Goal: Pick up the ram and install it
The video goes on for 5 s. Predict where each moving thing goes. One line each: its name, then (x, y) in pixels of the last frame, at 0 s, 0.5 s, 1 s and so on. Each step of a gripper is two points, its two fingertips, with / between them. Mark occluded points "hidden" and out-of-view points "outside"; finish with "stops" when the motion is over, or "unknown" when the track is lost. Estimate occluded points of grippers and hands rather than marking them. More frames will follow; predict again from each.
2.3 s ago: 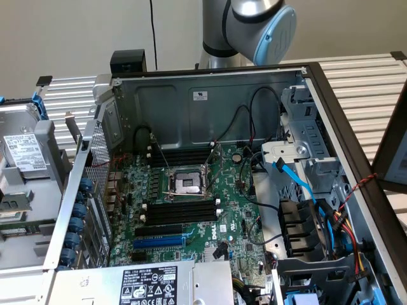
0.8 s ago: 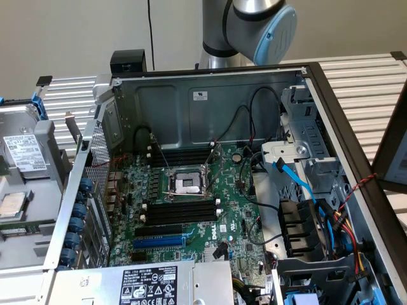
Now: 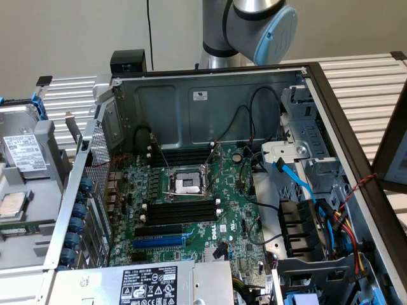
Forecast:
green RAM stick: (2, 156) (7, 153) (14, 150) (21, 149) (28, 148) (36, 147) (45, 146) (61, 144) (78, 143) (95, 142) (111, 140)
black two-finger gripper: outside outside outside (6, 148)/(9, 145) (20, 147)/(23, 144) (38, 146)/(41, 143) (54, 144)/(57, 141) (71, 142)/(73, 139) (88, 141)/(90, 138) (105, 139)/(107, 136) (121, 138)/(123, 135)

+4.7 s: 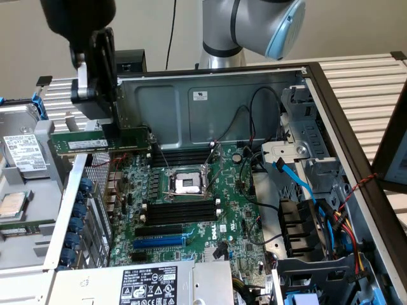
green RAM stick: (101, 141) (117, 140) (133, 138) (148, 137) (155, 137) (162, 137) (170, 138) (172, 142) (174, 146) (175, 151) (176, 155)
black two-finger gripper: (112, 139)/(114, 135) (128, 137)/(129, 134) (144, 136)/(145, 132) (160, 134)/(162, 131) (168, 134)/(169, 131) (175, 135)/(176, 132) (182, 135)/(183, 132) (185, 140)/(185, 136) (186, 145)/(186, 142) (187, 150)/(187, 146) (187, 154)/(188, 150)

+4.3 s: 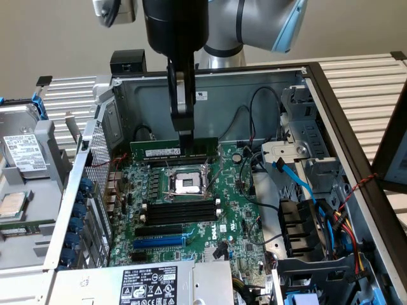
green RAM stick: (175, 149) (176, 153) (177, 157) (178, 161) (179, 164) (179, 167) (179, 169) (179, 173) (178, 178) (178, 183) (177, 188)
black two-finger gripper: (186, 148)/(187, 145) (187, 152)/(187, 149) (188, 156)/(188, 153) (188, 160)/(188, 157) (189, 164)/(189, 161) (189, 166)/(189, 163) (189, 168)/(189, 165) (189, 172)/(189, 169) (188, 177)/(188, 173) (187, 181)/(187, 178) (187, 186)/(187, 183)

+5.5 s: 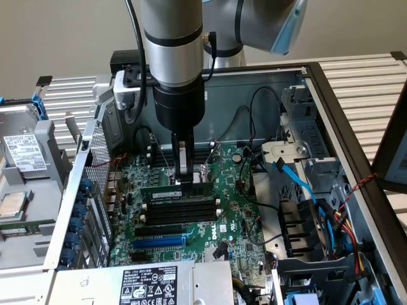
green RAM stick: (177, 193) (178, 196) (179, 199) (180, 201) (181, 202) stops
black two-finger gripper: (186, 191)/(186, 188) (188, 194)/(188, 191) (189, 197)/(189, 194) (190, 199)/(190, 196) (190, 200)/(190, 197) (190, 201)/(190, 198) stops

